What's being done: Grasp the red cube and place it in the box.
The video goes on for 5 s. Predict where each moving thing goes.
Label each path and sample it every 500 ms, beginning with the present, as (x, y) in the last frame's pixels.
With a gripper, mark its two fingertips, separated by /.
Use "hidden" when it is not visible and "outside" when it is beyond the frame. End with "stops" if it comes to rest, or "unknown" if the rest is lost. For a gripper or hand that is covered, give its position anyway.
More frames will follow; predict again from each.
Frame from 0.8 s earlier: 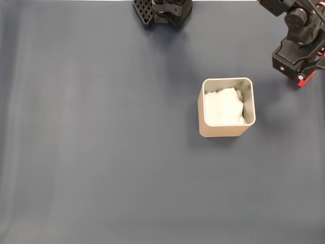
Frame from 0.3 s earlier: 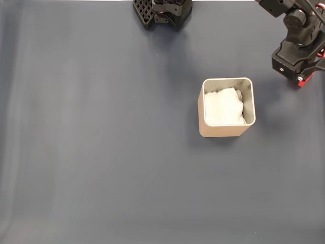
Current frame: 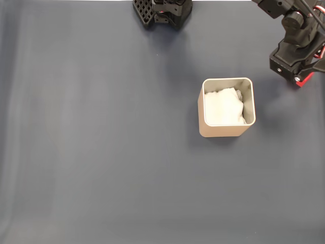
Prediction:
red cube: (302, 73) (302, 73) (302, 73) (302, 73) (296, 80) (295, 77) (295, 76) (296, 82) (288, 90) (266, 98) (249, 96)
black robot gripper: (290, 81)/(311, 59) (289, 82)/(311, 60) (289, 84)/(310, 61) (289, 85)/(308, 65) (290, 85)/(303, 72) (289, 83)/(303, 69) (289, 83)/(303, 68) (288, 90)/(304, 74) (279, 98)/(297, 82) (256, 105)/(276, 91) (238, 101)/(260, 90)

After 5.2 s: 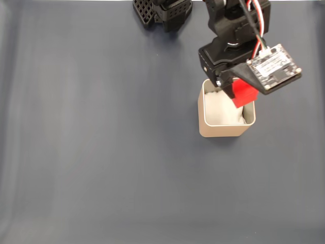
red cube: (243, 93) (234, 97) (232, 103) (218, 106) stops
black robot gripper: (233, 98)/(254, 86) (224, 101)/(245, 90) (221, 101)/(249, 89) (219, 102)/(249, 89) (219, 103)/(249, 89) (207, 107)/(236, 98) (173, 107)/(187, 104) (162, 93)/(167, 93) (160, 82)/(165, 83) (160, 78)/(163, 79) (161, 75)/(164, 75)

